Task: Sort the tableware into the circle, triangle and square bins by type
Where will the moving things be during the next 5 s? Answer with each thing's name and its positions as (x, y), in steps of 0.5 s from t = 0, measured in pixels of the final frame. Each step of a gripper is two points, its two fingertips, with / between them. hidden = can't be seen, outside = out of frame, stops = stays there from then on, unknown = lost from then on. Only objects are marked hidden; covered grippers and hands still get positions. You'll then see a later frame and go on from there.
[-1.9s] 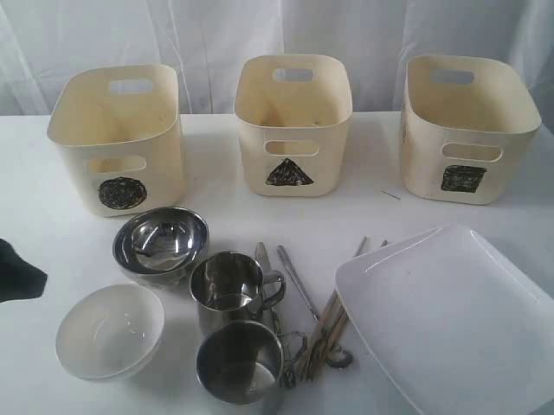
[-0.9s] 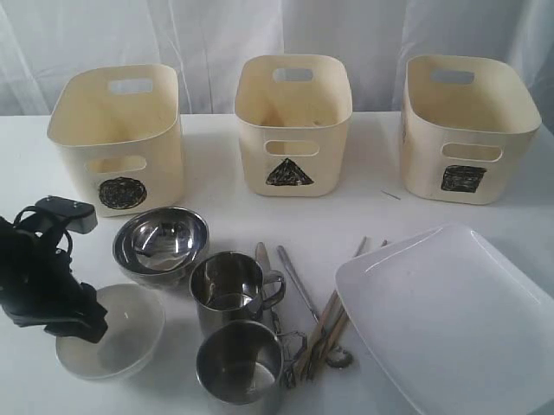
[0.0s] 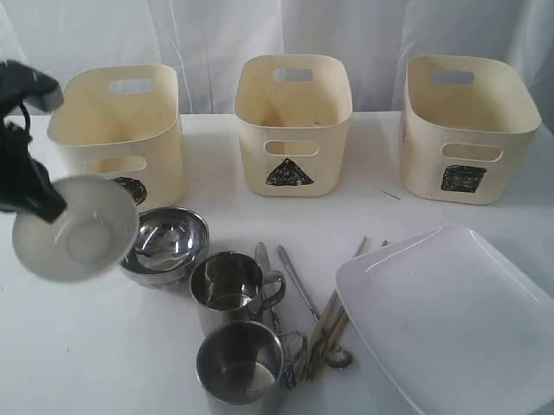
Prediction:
white bowl: (75, 228) (87, 129) (99, 104) (111, 129) (120, 148) stops
steel bowl: (161, 246) (161, 246) (161, 246) (161, 246) (161, 246) (161, 246) (161, 246) (161, 246) (161, 247) (158, 240) (134, 151)
robot's left gripper: (53, 222)/(59, 226) (59, 79)/(67, 82) (90, 112)/(96, 114) (96, 126)/(114, 129) (89, 78)/(113, 83) (69, 156)/(99, 159) (102, 216)/(143, 221) (112, 244)/(152, 248) (120, 261)/(153, 264) (134, 258)/(148, 258) (115, 153)/(129, 156)

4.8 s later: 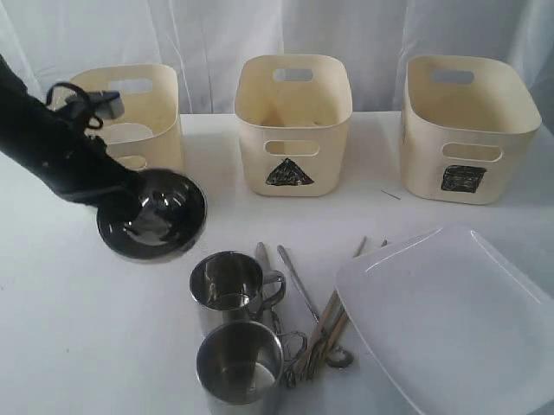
steel bowl: (151, 215) (107, 54) (119, 96) (121, 129) (125, 145) stops
steel mug with flat handle: (232, 296) (232, 296) (232, 296) (232, 296) (232, 296) (232, 296) (232, 296) (232, 296) (232, 296) (222, 288) (203, 231)
robot's left gripper: (128, 218)/(142, 220) (76, 44)/(92, 49) (94, 94)/(108, 97) (96, 119)/(109, 122) (72, 78)/(99, 85) (140, 122)/(163, 130) (195, 219)/(218, 244) (206, 241)/(230, 267) (210, 261)/(233, 287) (208, 280)/(211, 284) (189, 209)/(192, 214)

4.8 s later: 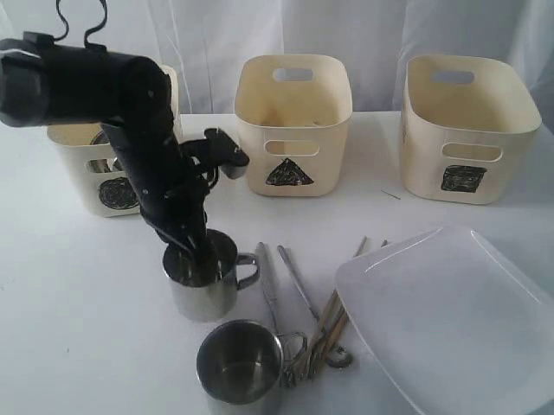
steel mug with flat handle: (205, 276) (201, 163) (114, 77) (87, 59) (100, 88) (113, 116) (115, 122) stops
robot's left gripper: (193, 255)/(196, 260) (183, 142)/(188, 146) (87, 38)/(93, 44) (69, 49)/(75, 52) (85, 91)/(93, 97) (65, 70)/(92, 84) (107, 101)/(134, 110) (169, 245)/(203, 267) (204, 292)/(233, 329) (214, 313)/(241, 351) (217, 323)/(243, 362)

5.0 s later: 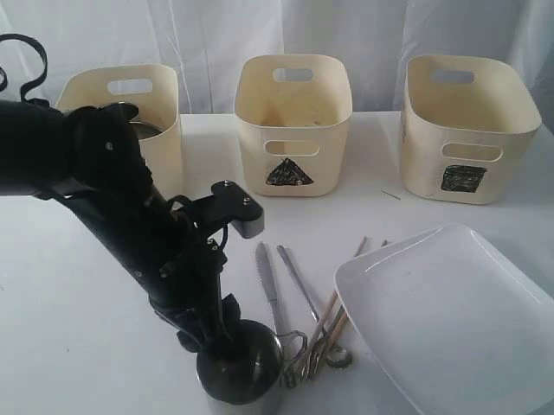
steel mug with wire handle: (242, 370) (242, 370) (227, 375) (175, 226) (105, 84) (97, 69) (122, 123) (128, 142) (128, 142) (128, 142) hidden
robot's left gripper: (217, 323)/(243, 362) (216, 343)/(241, 381) (218, 356)/(222, 363) (181, 253)/(185, 260) (67, 3)/(75, 8) (91, 69)/(98, 73) (90, 87)/(117, 98) (128, 85)/(160, 99) (205, 185)/(237, 195) (248, 240)/(295, 258) (288, 296)/(336, 327)

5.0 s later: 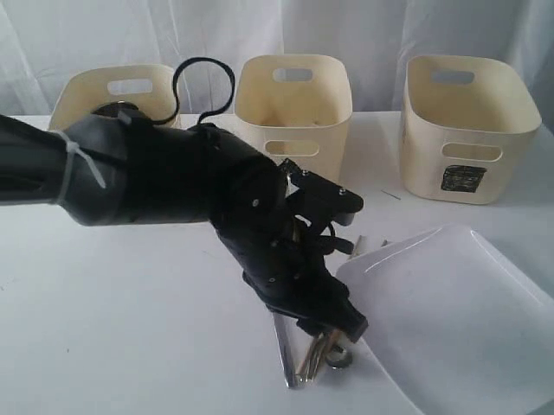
wooden chopstick: (329, 304) (329, 304) (329, 303) (328, 303) (328, 302) (321, 295) (318, 240) (317, 154) (315, 67) (319, 58) hidden
steel fork: (341, 313) (341, 313) (339, 312) (338, 310) (336, 309) (326, 296) (320, 242) (316, 162) (312, 82) (307, 76) hidden
robot's left gripper: (288, 296)/(336, 327) (303, 303)/(348, 336) (308, 307)/(351, 342) (306, 308)/(344, 342) (304, 310)/(336, 338) (307, 319)/(322, 332) (290, 290)/(304, 303) (272, 201)/(288, 211) (302, 84)/(316, 93) (304, 86)/(317, 95) (296, 87)/(314, 100)

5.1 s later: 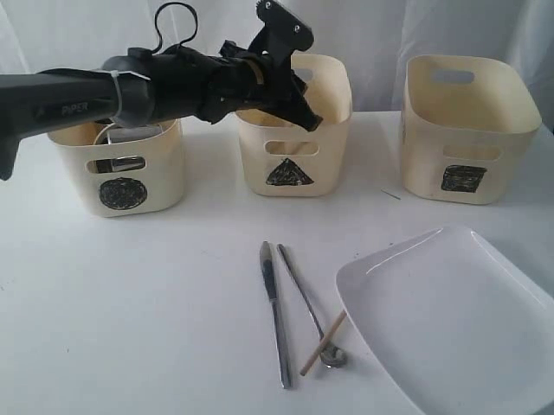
wooden chopstick: hidden (296, 142) (283, 167) (282, 169) (282, 169) hidden hidden hidden (285, 164) hidden (284, 156)
long steel spoon: (311, 310) (312, 314) (318, 332) stops
cream bin with triangle label: (293, 125) (292, 135) (287, 174) (287, 174) (287, 174) (287, 174) (287, 174) (288, 173) (292, 170) (291, 169) (290, 164)
robot's left gripper: (295, 86)/(314, 99) (285, 125)/(302, 135) (292, 159)/(310, 172) (288, 147)/(305, 159) (327, 177)/(346, 194) (307, 214)/(326, 231) (288, 229)/(305, 247) (255, 200)/(272, 216) (255, 202)/(273, 216) (278, 217)/(296, 232) (247, 197)/(263, 211)

